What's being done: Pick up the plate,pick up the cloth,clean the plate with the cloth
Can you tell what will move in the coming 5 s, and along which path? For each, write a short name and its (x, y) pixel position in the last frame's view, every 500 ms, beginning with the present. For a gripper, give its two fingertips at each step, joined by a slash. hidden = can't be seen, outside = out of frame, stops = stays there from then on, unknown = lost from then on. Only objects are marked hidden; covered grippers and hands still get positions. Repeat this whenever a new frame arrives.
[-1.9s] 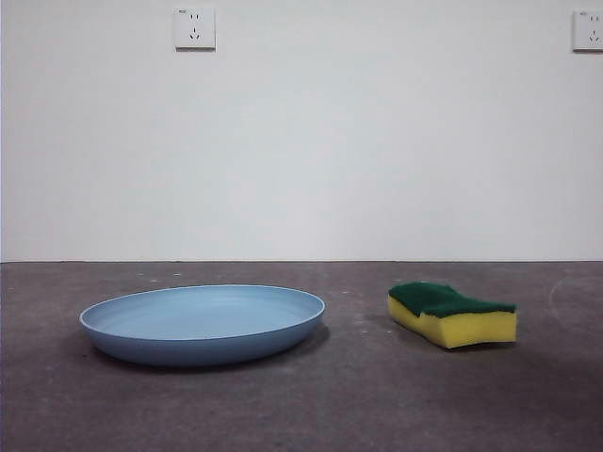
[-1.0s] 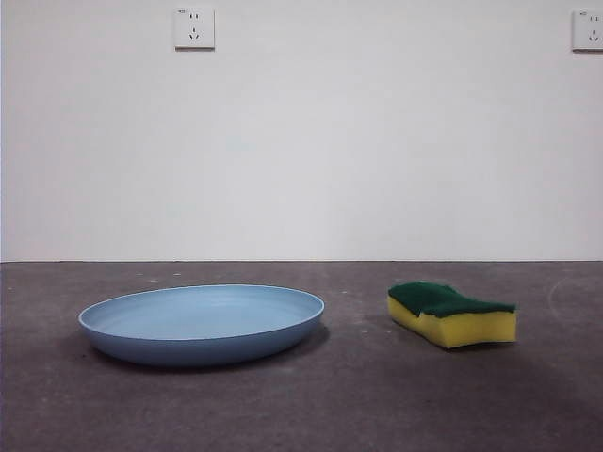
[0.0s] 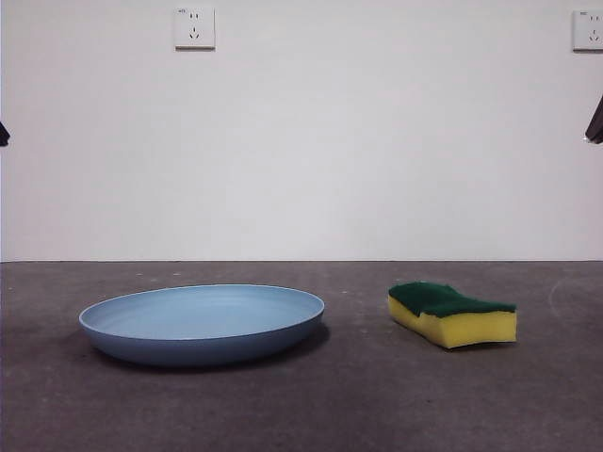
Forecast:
blue plate: (202, 325) (202, 325) (202, 325) (202, 325) (196, 291) (176, 219) (156, 192) (158, 191) (182, 192) (243, 216) (306, 205)
yellow and green sponge: (450, 315) (450, 315) (450, 315) (450, 315) (450, 315) (450, 315) (449, 316) (441, 312) (411, 258) (342, 134) (258, 182)
left gripper: (3, 146)/(9, 139) (2, 167)/(65, 133) (49, 261)/(111, 243) (91, 320)/(132, 316) (109, 275)/(118, 276) (94, 184)/(103, 186) (75, 155)/(83, 158) (78, 154)/(85, 157) (98, 158)/(106, 160) (151, 183)/(160, 186) (199, 172)/(208, 174)
right gripper: (585, 138)/(595, 143) (540, 114)/(601, 151) (547, 120)/(601, 157) (549, 122)/(601, 159) (498, 123)/(567, 159) (414, 202)/(497, 221) (400, 307)/(465, 301) (430, 303)/(446, 302) (405, 243)/(419, 244) (340, 112)/(353, 118) (249, 165)/(262, 170)

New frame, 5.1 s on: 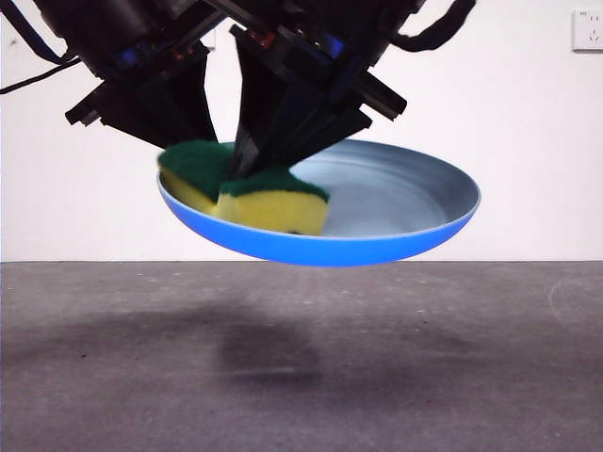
blue plate: (318, 202) (299, 230) (308, 205) (291, 211) (282, 214) (254, 217) (226, 291) (220, 327) stops
yellow and green sponge: (241, 192) (393, 221) (262, 175) (361, 236) (344, 193) (259, 201) (385, 55) (498, 4) (484, 61) (446, 247) (453, 320)
left gripper: (208, 169)/(218, 171) (190, 184)/(199, 186) (198, 179)/(207, 181) (186, 172)/(194, 174) (174, 180)/(183, 182) (163, 178)/(172, 180) (146, 252)/(154, 254) (138, 306)/(154, 307) (117, 236)/(176, 232) (65, 100)/(130, 90) (6, 100)/(74, 86)
right gripper: (231, 176)/(244, 181) (378, 212)/(391, 213) (244, 160)/(257, 164) (344, 227)/(357, 229) (335, 185)/(348, 186) (255, 183)/(269, 187) (320, 59)/(334, 64) outside (468, 43)/(482, 46) (440, 233)/(454, 234) (430, 311)/(470, 309)

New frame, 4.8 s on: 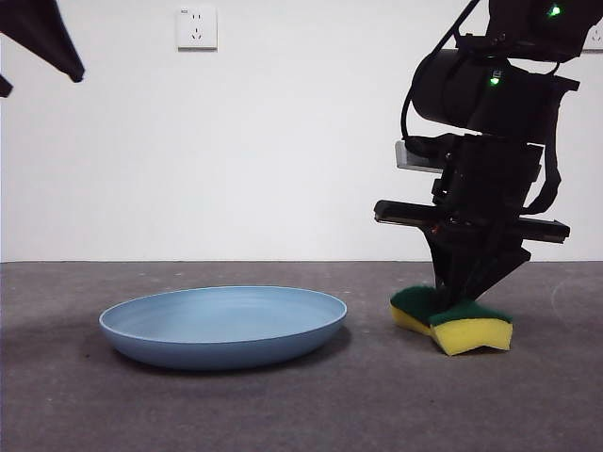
left gripper: (9, 94)/(78, 81) (2, 109)/(67, 96) (9, 120)/(49, 115) outside outside outside outside outside outside outside outside
right gripper: (442, 309)/(456, 309) (410, 316)/(494, 310) (436, 199)/(492, 203) (458, 129)/(476, 135) (472, 126)/(478, 133) (477, 139)/(484, 147) (477, 139)/(483, 147) (478, 139)/(484, 147) (478, 139)/(484, 147) outside outside

